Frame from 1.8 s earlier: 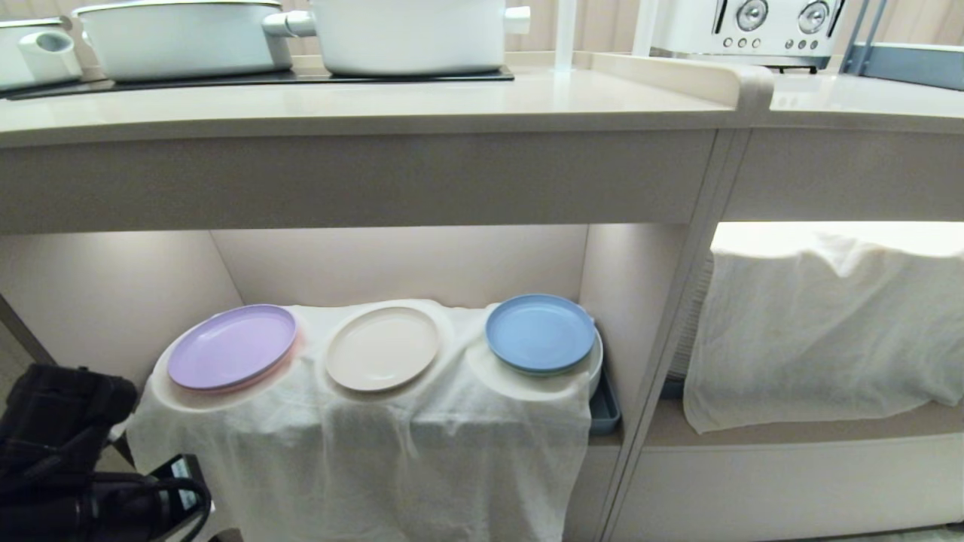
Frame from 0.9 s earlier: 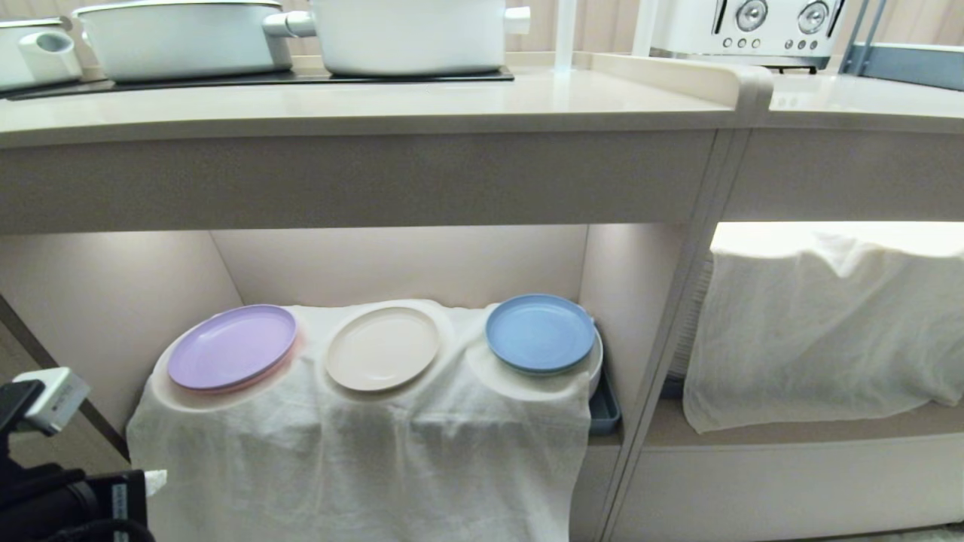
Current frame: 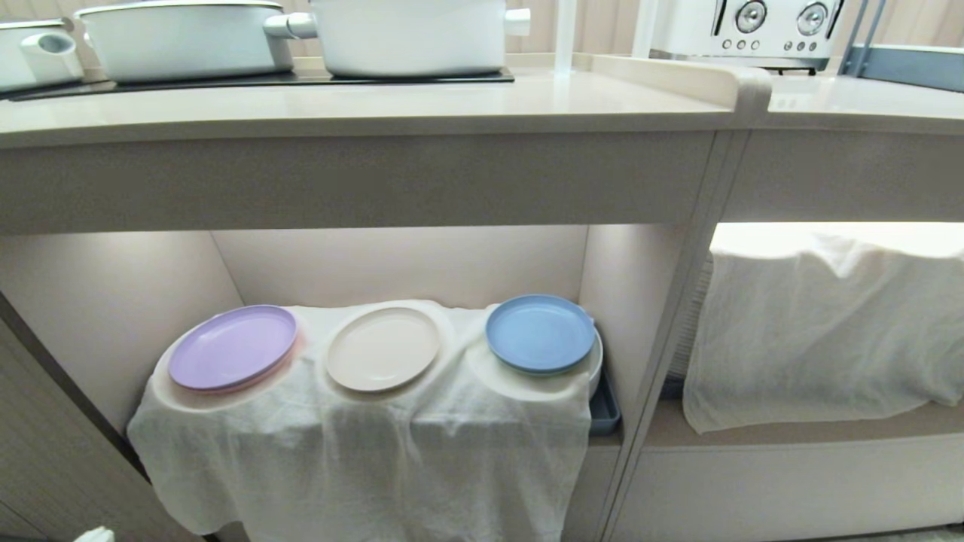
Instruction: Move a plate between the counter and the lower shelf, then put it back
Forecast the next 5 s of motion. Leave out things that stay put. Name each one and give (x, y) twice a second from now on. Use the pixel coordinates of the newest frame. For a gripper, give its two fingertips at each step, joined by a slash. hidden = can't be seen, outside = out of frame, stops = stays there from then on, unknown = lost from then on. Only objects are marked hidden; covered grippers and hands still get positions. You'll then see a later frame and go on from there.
robot's left gripper: (104, 540)/(107, 540) outside outside outside outside outside outside outside outside outside (64, 489)/(67, 489)

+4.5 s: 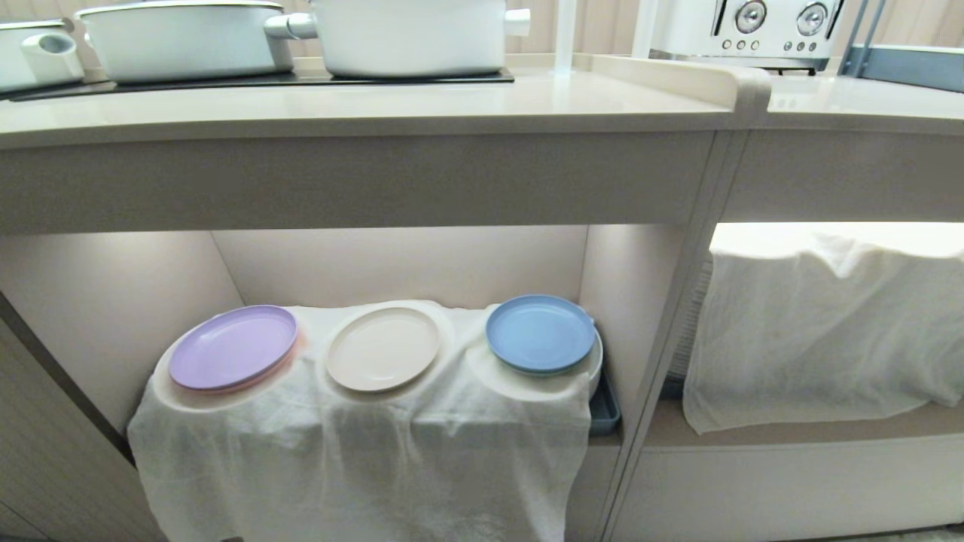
robot's left gripper: outside (71, 487)/(74, 487) (158, 461)/(161, 460) (230, 431)/(232, 430) (281, 411)/(283, 410) (302, 403)/(304, 401) (306, 407)/(325, 394) (310, 403)/(352, 374) (314, 396)/(364, 362) (319, 392)/(369, 358) (323, 388)/(374, 354)

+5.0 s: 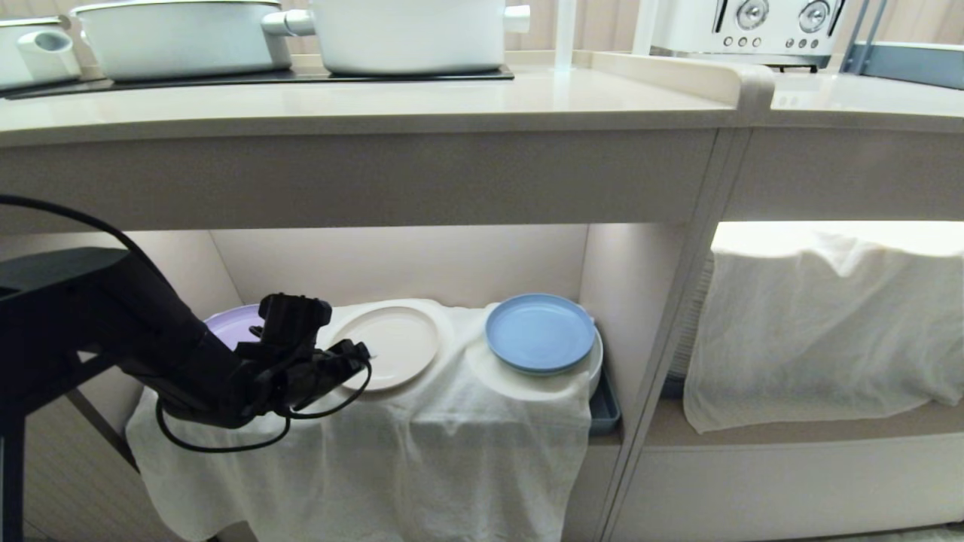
beige plate: (383, 348) (383, 348) (385, 347) (396, 347) (407, 352) (399, 351) (385, 347) (376, 354) (366, 368) (353, 387) (338, 407)
robot's left gripper: (323, 388)/(374, 354) (325, 386)/(376, 351) (326, 385)/(376, 352) (348, 370)/(356, 364) (350, 368)/(351, 367) (336, 369)/(338, 368) (323, 363)/(324, 362) (313, 375)/(315, 373) (297, 392)/(299, 391) (278, 412)/(280, 410) (258, 435)/(260, 433)

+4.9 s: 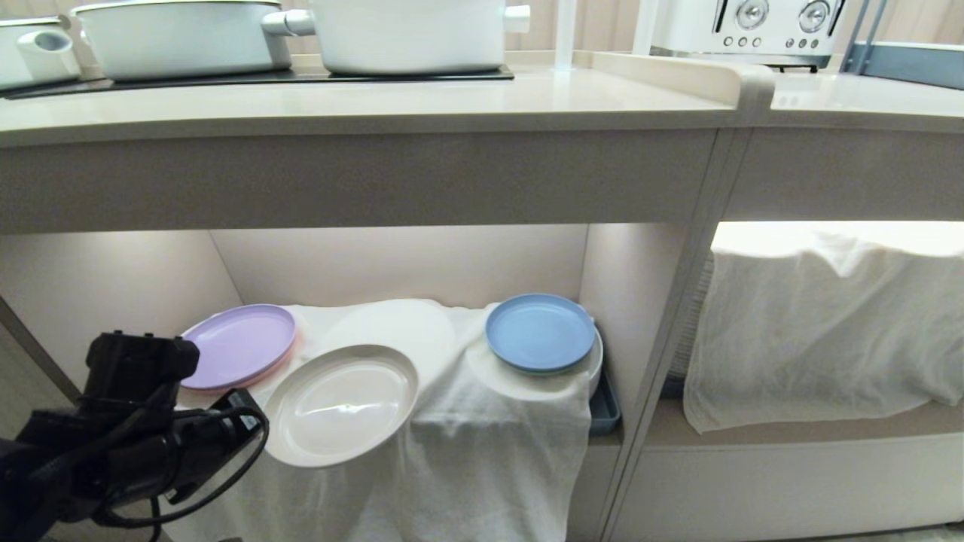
beige plate: (340, 405) (325, 423) (315, 453) (310, 484) (314, 506) (313, 518) (308, 531) (303, 539) stops
robot's left gripper: (260, 432)/(262, 430) (238, 453)/(240, 451) (216, 484)/(218, 482) (204, 516)/(206, 514) (199, 539)/(202, 537) outside outside outside outside stops

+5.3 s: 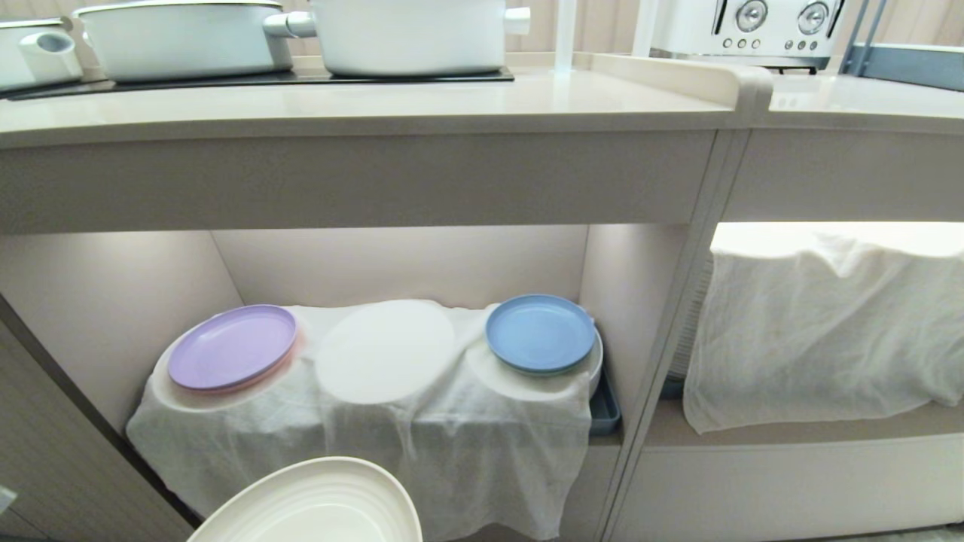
beige plate: (303, 539) (303, 540) (303, 539) (303, 539) (303, 539) (303, 537) (302, 535) (300, 532) (300, 519) (314, 490) (365, 400)
robot's left gripper: outside outside outside outside outside outside outside outside outside (200, 510)/(202, 509) (275, 407)/(277, 405)

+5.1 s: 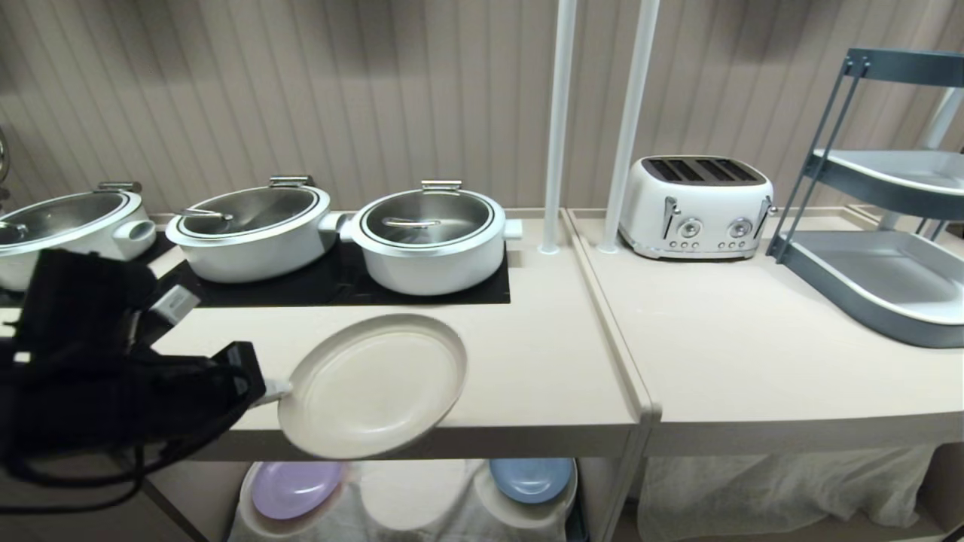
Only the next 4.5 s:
beige plate: (372, 387) (382, 346) (388, 345) (391, 352) stops
robot's left gripper: (284, 393)/(286, 392) (317, 345)/(318, 343) (325, 356)/(327, 355) (330, 364)/(332, 363) (331, 365)/(333, 364) (332, 365)/(334, 364) (332, 366)/(335, 363) (313, 377)/(346, 352) (297, 367)/(344, 332) (265, 380)/(326, 343)

